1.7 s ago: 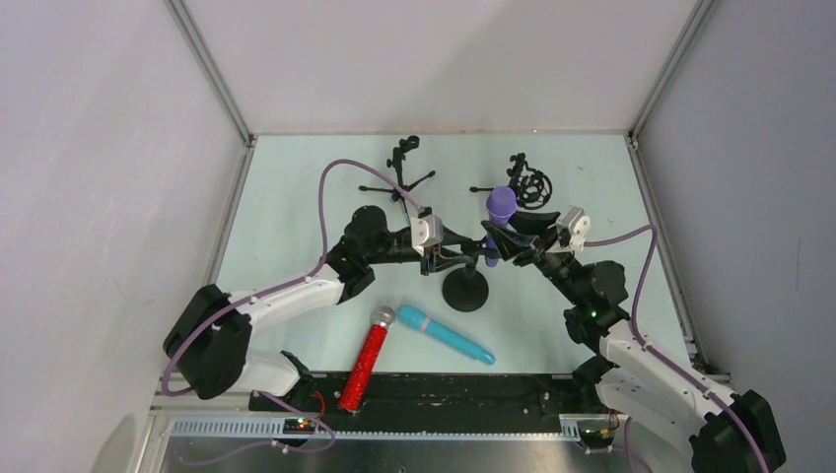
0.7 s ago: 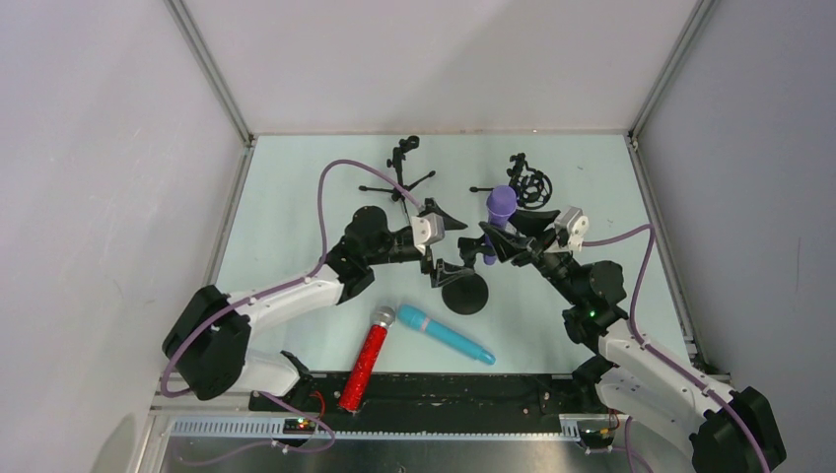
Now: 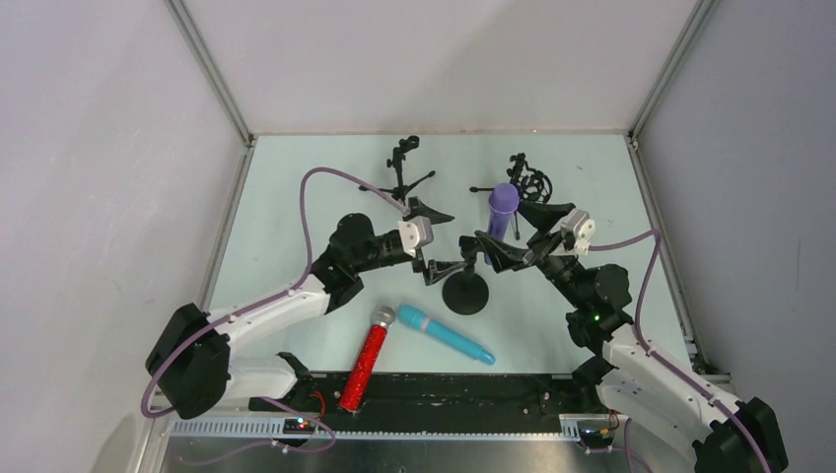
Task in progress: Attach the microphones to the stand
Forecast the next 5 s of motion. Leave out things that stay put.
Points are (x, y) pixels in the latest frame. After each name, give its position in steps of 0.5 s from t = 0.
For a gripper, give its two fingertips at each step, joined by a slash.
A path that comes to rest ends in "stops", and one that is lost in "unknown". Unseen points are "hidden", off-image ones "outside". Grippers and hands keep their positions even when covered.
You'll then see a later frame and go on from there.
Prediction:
purple microphone: (499, 220) (499, 220) (499, 220) (499, 220) (504, 222) (507, 221) (503, 209) (499, 200) (497, 195) (490, 187) (486, 176)
black round-base microphone stand: (468, 277) (468, 277) (468, 277) (468, 277) (470, 279) (471, 279) (469, 270) (470, 264) (474, 260) (472, 256) (470, 248)
robot's left gripper: (455, 219)/(467, 260) (444, 230)/(459, 267) (457, 243)/(469, 276) (472, 238)/(480, 267) (482, 256)/(482, 261) (482, 256)/(483, 262) (478, 243)/(479, 248) (477, 233)/(478, 239) (479, 234)/(480, 241) (475, 229)/(476, 236) (470, 222)/(472, 229)
robot's right gripper: (477, 228)/(508, 198) (489, 234)/(521, 206) (498, 248)/(531, 224) (500, 256)/(533, 234) (502, 257)/(534, 236) (498, 264)/(530, 242) (489, 272)/(517, 248) (471, 281)/(495, 252) (459, 278)/(484, 249) (460, 272)/(488, 247) (461, 268)/(490, 245)

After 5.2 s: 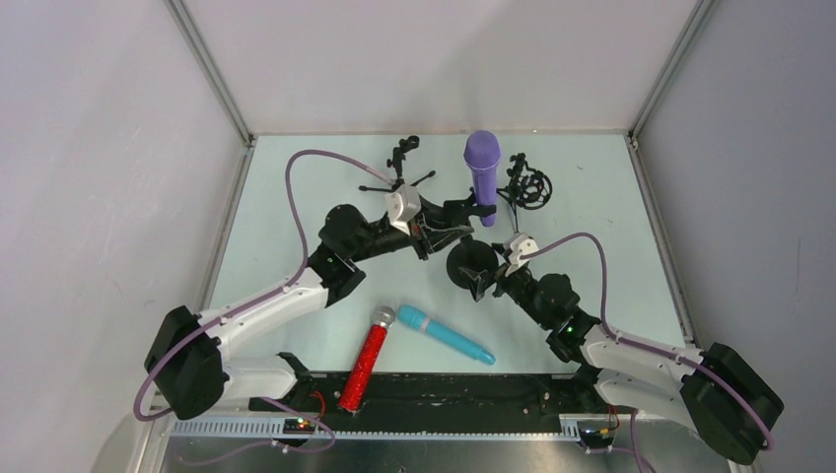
purple microphone: (485, 172) (481, 165) (474, 156) (456, 147) (416, 137) (376, 127) (342, 121) (317, 129) (288, 138) (279, 141) (272, 141)
black round-base microphone stand: (469, 246) (464, 241) (459, 235) (444, 229) (412, 224) (379, 218) (350, 216) (327, 224) (311, 230) stops
robot's left gripper: (470, 217)/(473, 224) (465, 209)/(467, 216) (462, 206)/(464, 213) (452, 192)/(455, 198) (430, 183)/(434, 188) (377, 176)/(382, 179) (342, 172)/(348, 174) (319, 180)/(325, 181) (297, 189)/(304, 189) (291, 193)/(298, 192) (268, 187)/(302, 184)
robot's right gripper: (461, 266)/(492, 244) (466, 267)/(498, 248) (470, 269)/(502, 249) stops

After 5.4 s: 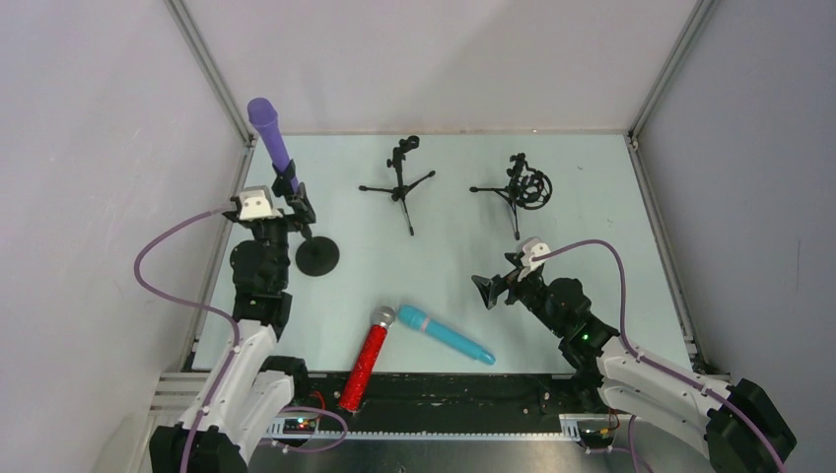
robot's left gripper: (258, 188)/(300, 183) (262, 199)/(302, 193) (294, 212)/(328, 211) (331, 217)/(361, 217) (346, 227)/(382, 235) (345, 222)/(384, 232) (345, 220)/(384, 231) (350, 222)/(388, 235) (353, 223)/(390, 237) (357, 225)/(394, 240) (360, 226)/(396, 243)
robot's right gripper: (473, 275)/(504, 254) (472, 274)/(503, 254) (476, 257)/(506, 243) (491, 236)/(522, 231) (508, 217)/(543, 221) (513, 188)/(549, 194) (504, 168)/(542, 167) (501, 175)/(538, 164) (500, 172)/(535, 158) (494, 170)/(528, 154) (498, 164)/(536, 152)

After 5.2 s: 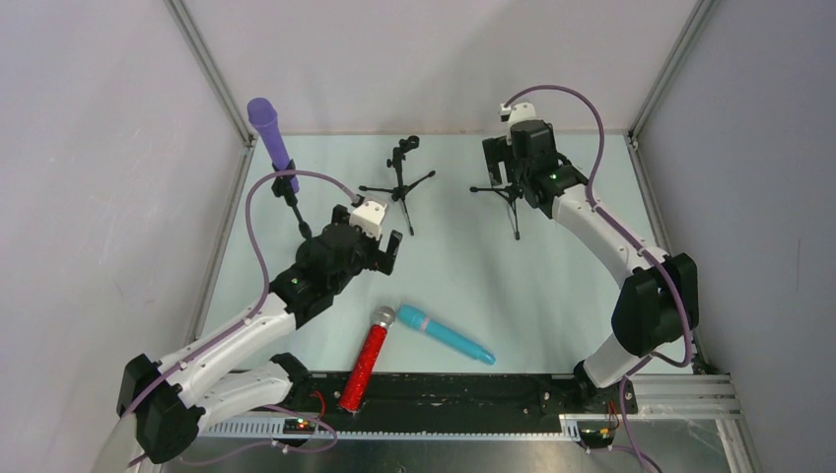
black tripod stand with ring mount: (521, 186) (521, 186) (521, 181) (520, 178) (520, 178) (520, 178) (519, 178) (518, 177) (516, 177) (512, 175) (506, 177)
robot's right gripper: (500, 167)/(538, 157) (504, 179)/(543, 173) (501, 172)/(539, 168) (495, 164)/(531, 158) (493, 160)/(531, 154) (482, 174)/(519, 170) (487, 189)/(523, 188) (493, 171)/(529, 172) (493, 160)/(527, 160) (497, 160)/(524, 159) (499, 162)/(513, 160)

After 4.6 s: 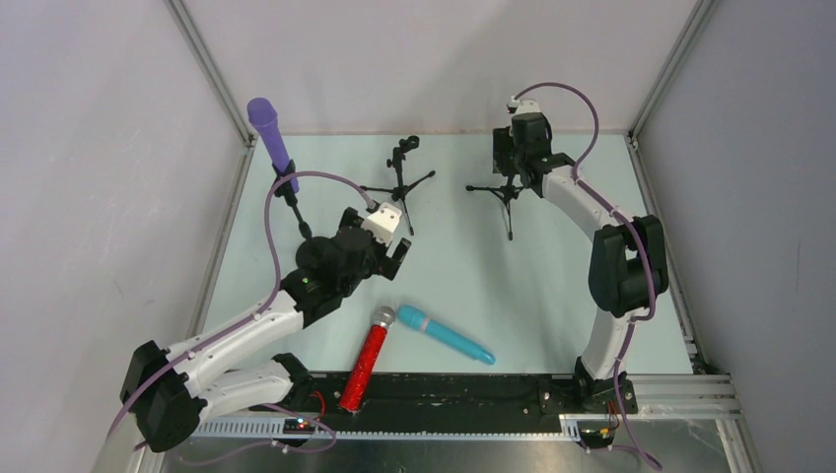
black tripod stand with ring mount: (511, 175) (504, 178) (495, 202) (490, 223) stops
red glitter microphone with silver head: (367, 358) (367, 358) (367, 358) (367, 358) (367, 358) (367, 358) (367, 358) (367, 358) (367, 358) (367, 355) (362, 323)
robot's left gripper: (364, 229)/(399, 249) (365, 228)/(400, 248) (369, 228)/(405, 249) (377, 226)/(413, 245) (376, 228)/(413, 244) (372, 252)/(407, 264) (367, 288)/(400, 294) (358, 315)/(393, 319) (362, 327)/(395, 338) (370, 334)/(385, 341) (371, 325)/(385, 332)
robot's right gripper: (498, 161)/(522, 159) (498, 165)/(512, 164) (489, 193)/(502, 191) (486, 215)/(503, 212) (473, 214)/(507, 206) (484, 203)/(519, 195) stops

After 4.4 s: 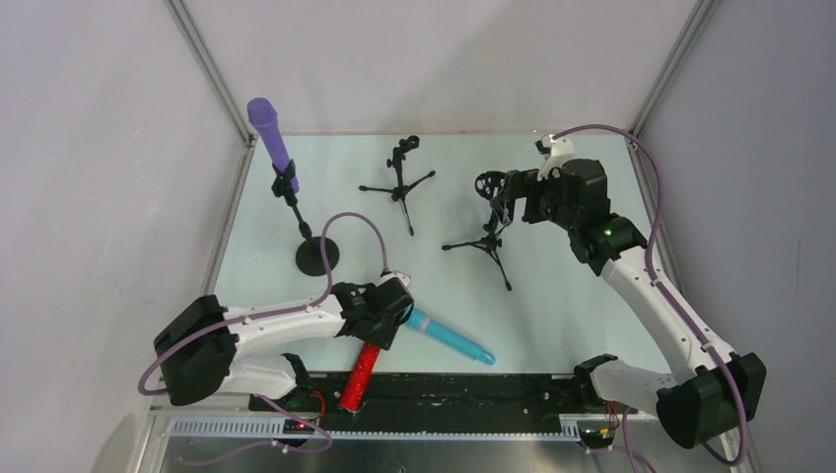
red glitter microphone with silver head: (367, 358) (363, 327) (358, 295) (369, 268) (400, 251) (417, 245) (421, 247) (420, 250) (419, 252) (419, 244) (433, 220)
robot's left gripper: (368, 333)/(386, 341) (371, 329)/(385, 335) (360, 272)/(376, 277) (372, 244)/(387, 252) (408, 226)/(422, 239) (426, 223)/(437, 239) (428, 225)/(438, 243) (430, 230)/(439, 249) (422, 215)/(446, 260) (410, 222)/(438, 259) (402, 241)/(432, 271)
robot's right gripper: (492, 201)/(528, 194) (490, 201)/(525, 194) (484, 202)/(517, 193) (471, 212)/(498, 198) (448, 251)/(460, 220) (432, 275)/(432, 233) (416, 277)/(411, 237) (408, 272)/(404, 253) (406, 273)/(403, 255) (406, 265)/(406, 248) (419, 238)/(422, 223)

